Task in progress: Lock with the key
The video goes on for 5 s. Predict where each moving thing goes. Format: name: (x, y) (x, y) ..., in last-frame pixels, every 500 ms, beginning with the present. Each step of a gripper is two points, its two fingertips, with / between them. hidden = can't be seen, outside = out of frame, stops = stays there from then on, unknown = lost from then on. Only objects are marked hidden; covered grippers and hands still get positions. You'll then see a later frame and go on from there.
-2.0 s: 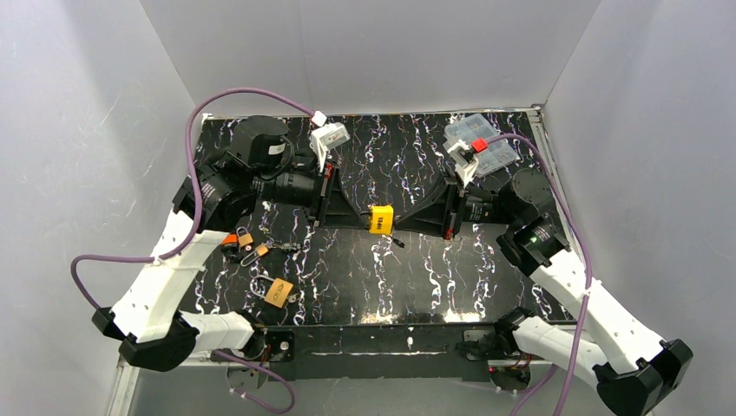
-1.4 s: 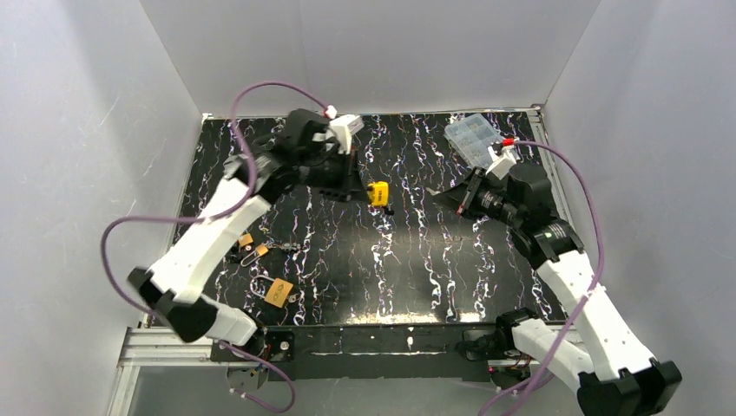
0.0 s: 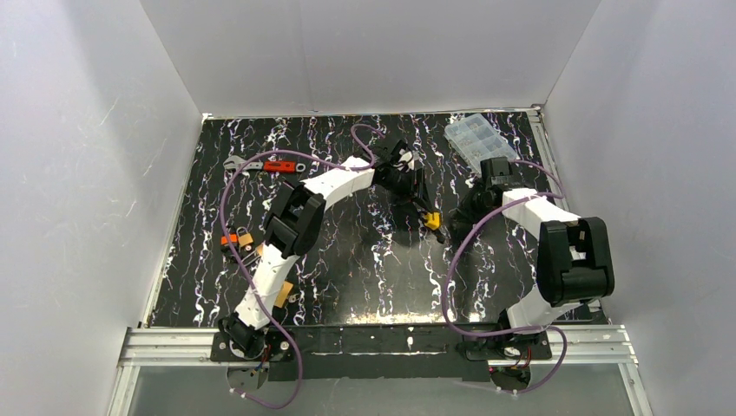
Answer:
large brass padlock: (275, 291) (275, 291) (275, 291) (275, 291) (275, 291) (275, 291) (275, 291) hidden hidden hidden (351, 278)
robot's left gripper: (421, 215)/(432, 211) (385, 208)/(408, 207) (304, 217)/(334, 215) (246, 216)/(283, 206) (243, 203)/(280, 190) (245, 204)/(281, 191) (248, 204)/(283, 191) (249, 204)/(284, 192) (251, 206)/(286, 194) (264, 225)/(296, 215) (289, 250)/(311, 243)
robot's right gripper: (454, 218)/(454, 218) (441, 214)/(447, 218) (408, 200)/(428, 206) (315, 254)/(334, 242) (275, 283)/(292, 261) (273, 303)/(287, 277) (273, 305)/(286, 279) (274, 306)/(287, 279) (280, 300)/(291, 279) (329, 294)/(343, 276) (354, 288)/(370, 271)

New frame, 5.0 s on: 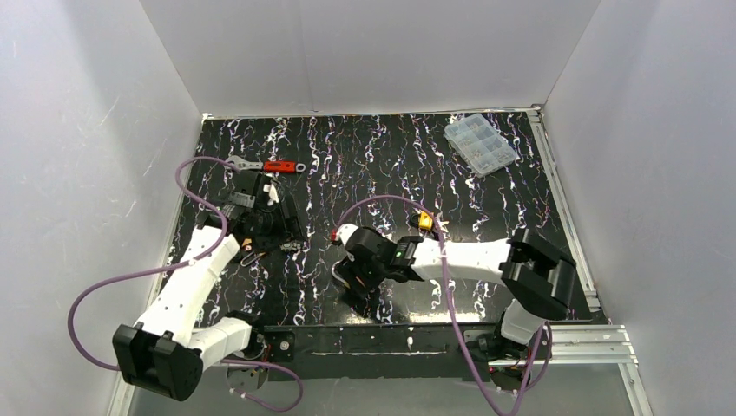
large brass padlock: (351, 278) (351, 268) (350, 259) (351, 249) (359, 209) (367, 186) (378, 180) (389, 174) (389, 178) (397, 205) (396, 226)
robot's left gripper: (283, 246)/(307, 239) (315, 253)/(331, 248) (327, 252)/(337, 247) (338, 248)/(342, 245) (346, 232)/(347, 232) (345, 198)/(346, 197) (358, 166)/(358, 165) (372, 162)/(372, 162) (376, 162)/(376, 162) (374, 162)/(374, 161) (357, 203)/(362, 207)
robot's right gripper: (353, 290)/(369, 273) (354, 278)/(370, 261) (356, 274)/(372, 256) (352, 267)/(368, 248) (355, 255)/(375, 234) (380, 214)/(396, 193) (380, 182)/(393, 157) (382, 181)/(389, 160) (386, 187)/(391, 171) (390, 187)/(391, 184) (401, 222)/(401, 218)

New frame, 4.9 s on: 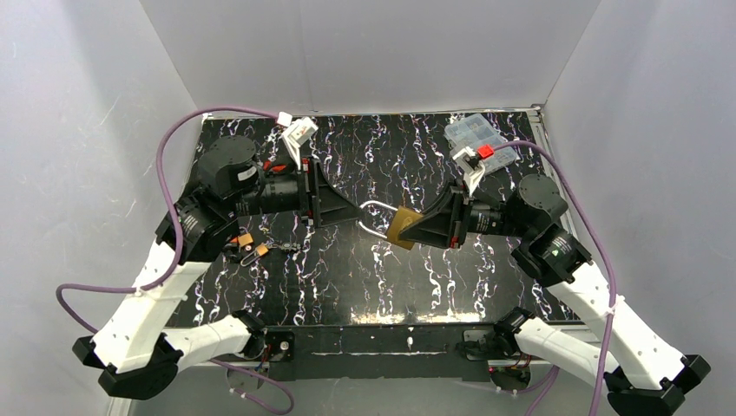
large brass padlock: (396, 225) (393, 227) (384, 222) (384, 218) (384, 212) (385, 213) (385, 214) (384, 214) (383, 212) (381, 212) (376, 214)
robot's right gripper: (400, 232)/(400, 228) (398, 236)/(397, 233) (387, 229)/(387, 227) (386, 224)/(386, 222) (386, 217)/(387, 216) (386, 222)/(388, 221) (385, 222)/(388, 221) (383, 220)/(386, 219) (382, 219)/(384, 218) (378, 217)/(381, 216) (373, 215)/(375, 214)

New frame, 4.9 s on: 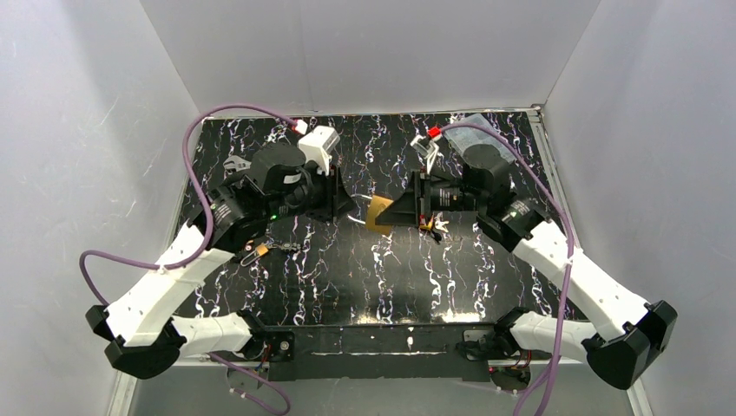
large brass padlock: (375, 214) (382, 217) (388, 219) (390, 215) (389, 200) (387, 202) (365, 182) (366, 185) (374, 192) (379, 193) (380, 191)
robot's left gripper: (355, 204)/(359, 206) (360, 214)/(365, 219) (369, 217)/(369, 218) (373, 202)/(373, 202) (372, 193)/(372, 193) (368, 193)/(369, 193) (347, 171)/(347, 171) (365, 182)/(366, 182) (376, 186)/(377, 186) (379, 184)/(379, 184) (376, 178)/(389, 178)
robot's right gripper: (374, 219)/(376, 218) (387, 228)/(387, 225) (393, 227)/(392, 224) (404, 223)/(401, 210) (405, 217)/(402, 209) (404, 214)/(404, 214) (409, 213)/(409, 213) (407, 190)/(407, 190) (401, 185)/(401, 185) (398, 190)/(398, 190) (393, 193)/(394, 193)

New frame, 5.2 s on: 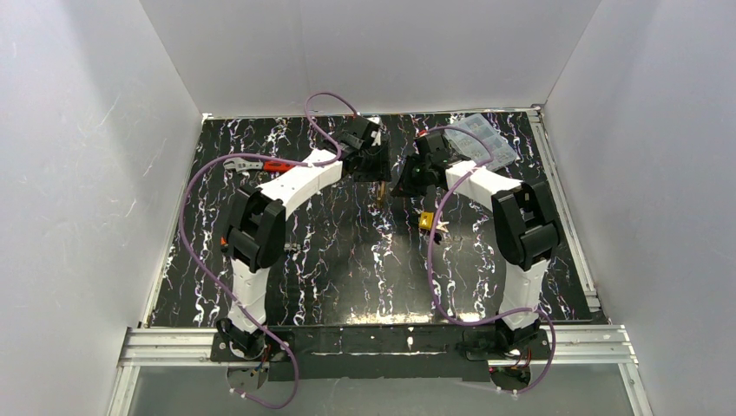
small long-shackle brass padlock: hidden (258, 253) (258, 253) (258, 253) (258, 252) (261, 251) hidden (318, 260) (318, 259) hidden hidden
bunch of small keys: (284, 247) (284, 247) (284, 247) (284, 247) (285, 247) (294, 249) (334, 276) (338, 282) stops
robot's left gripper: (376, 178)/(389, 178) (340, 170)/(371, 169) (269, 217)/(301, 203) (264, 246)/(283, 226) (277, 248)/(286, 234) (298, 253)/(300, 250) (330, 277)/(341, 266) (302, 255)/(331, 238) (262, 246)/(289, 226) stops
robot's right gripper: (393, 193)/(394, 193) (384, 185)/(398, 192) (392, 184)/(408, 190) (394, 193)/(411, 198) (401, 202)/(417, 205) (402, 211)/(418, 214) (395, 228)/(411, 229) (372, 248)/(390, 244) (320, 248)/(338, 238) (316, 263)/(332, 250) (313, 264)/(324, 254)

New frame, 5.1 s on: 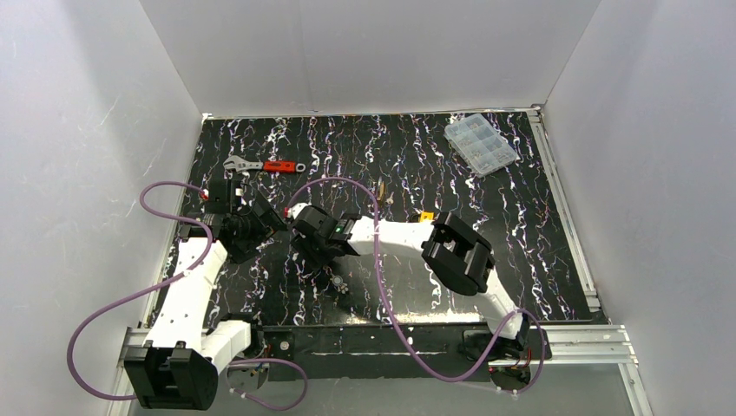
small long-shackle brass padlock: hidden hidden hidden hidden (383, 249) (389, 233) (397, 208) (393, 202) (390, 206) (388, 210) (388, 211)
bunch of small keys: (338, 282) (345, 281) (367, 280) (389, 279) (404, 278) (405, 277) hidden (412, 233) stops
robot's left gripper: (260, 250)/(287, 229) (264, 246)/(290, 227) (298, 219)/(317, 213) (339, 212)/(346, 226) (363, 231)/(363, 242) (371, 244)/(371, 246) (381, 222)/(381, 222) (379, 193)/(379, 193) (375, 193)/(375, 193) (372, 198)/(372, 198) (374, 202)/(374, 202)
robot's right gripper: (311, 265)/(325, 253) (328, 265)/(335, 259) (347, 254)/(352, 248) (366, 263)/(369, 256) (384, 263)/(384, 256) (386, 257)/(386, 250) (392, 242)/(396, 224) (395, 214)/(397, 203) (396, 205)/(396, 202) (392, 212)/(391, 209) (389, 215)/(388, 212)

